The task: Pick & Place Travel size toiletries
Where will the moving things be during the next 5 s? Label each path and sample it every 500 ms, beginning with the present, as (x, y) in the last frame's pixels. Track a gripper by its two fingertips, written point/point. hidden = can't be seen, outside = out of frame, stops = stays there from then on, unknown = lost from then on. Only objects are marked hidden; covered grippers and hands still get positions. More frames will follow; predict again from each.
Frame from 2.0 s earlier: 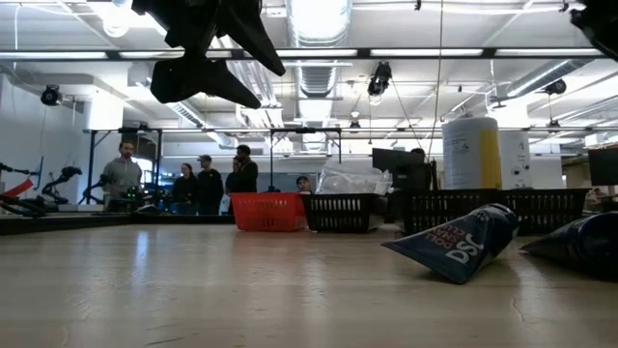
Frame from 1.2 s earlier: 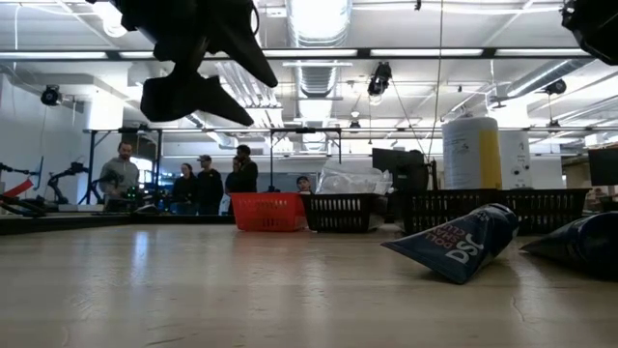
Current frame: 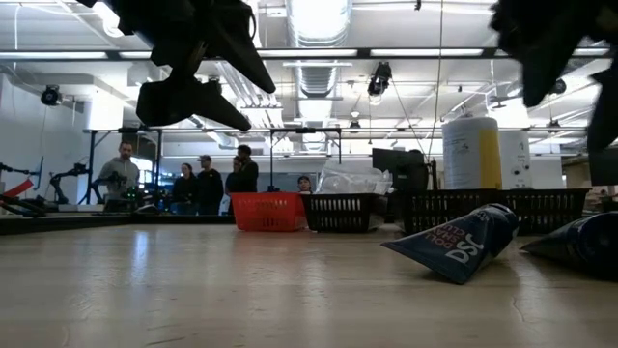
dark blue toiletry tube: (585, 246) (585, 246) (586, 245) (587, 242) (574, 195) (452, 129) (422, 176) hidden hidden hidden hidden
dark blue DSC tube: (460, 243) (460, 243) (460, 243) (460, 243) (460, 243) (460, 243) (460, 243) (460, 243) (460, 243) (460, 243) (443, 228)
robot's left gripper: (247, 127)/(272, 91) (245, 126)/(269, 89) (243, 126)/(267, 90) (244, 125)/(265, 91) (241, 131)/(259, 99) (244, 125)/(264, 89) (241, 124)/(263, 85) stops
robot's right gripper: (540, 107)/(603, 146) (528, 113)/(583, 150) (578, 188)/outside (571, 248)/outside (594, 214)/outside (448, 130)/(466, 138) (419, 170)/(437, 177) (409, 159)/(437, 172) (511, 110)/(479, 138) (541, 225)/(464, 218) (510, 262)/(468, 253)

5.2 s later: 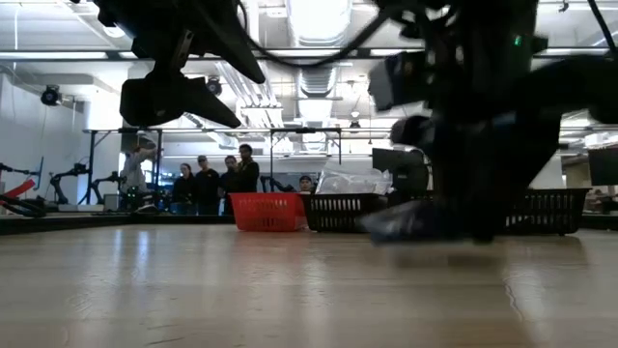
dark blue DSC tube: (433, 218) (490, 123) (463, 150) hidden hidden hidden hidden hidden hidden hidden hidden
robot's left gripper: (237, 123)/(262, 82) (239, 122)/(260, 82) (241, 121)/(262, 83) (240, 122)/(262, 82) (241, 122)/(264, 82) (253, 104)/(270, 64) (218, 41)/outside (183, 70)/(173, 31) (169, 87)/(156, 53) (155, 101)/(146, 72) (155, 103)/(146, 74)
robot's right gripper: (487, 244)/(465, 239) (507, 139)/(519, 143) (454, 152)/(471, 164) (434, 170)/(460, 184) (404, 120)/(431, 142) (392, 12)/(402, 68) outside/(429, 33) outside/(462, 30) outside/(474, 41) outside/(478, 42) (501, 2)/(470, 57)

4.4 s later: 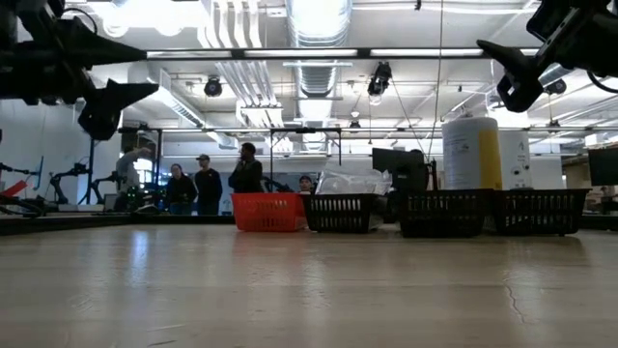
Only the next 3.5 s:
robot's left gripper: (158, 100)/(149, 71) (155, 103)/(146, 75) (156, 103)/(146, 74) (159, 107)/(154, 81) (162, 109)/(152, 92) (160, 104)/(145, 85) stops
robot's right gripper: outside/(478, 41) (501, 2)/(471, 56) outside/(470, 58) (501, 2)/(471, 56) (499, 6)/(473, 53) (497, 9)/(474, 51) (496, 11)/(475, 49) (494, 21)/(474, 53)

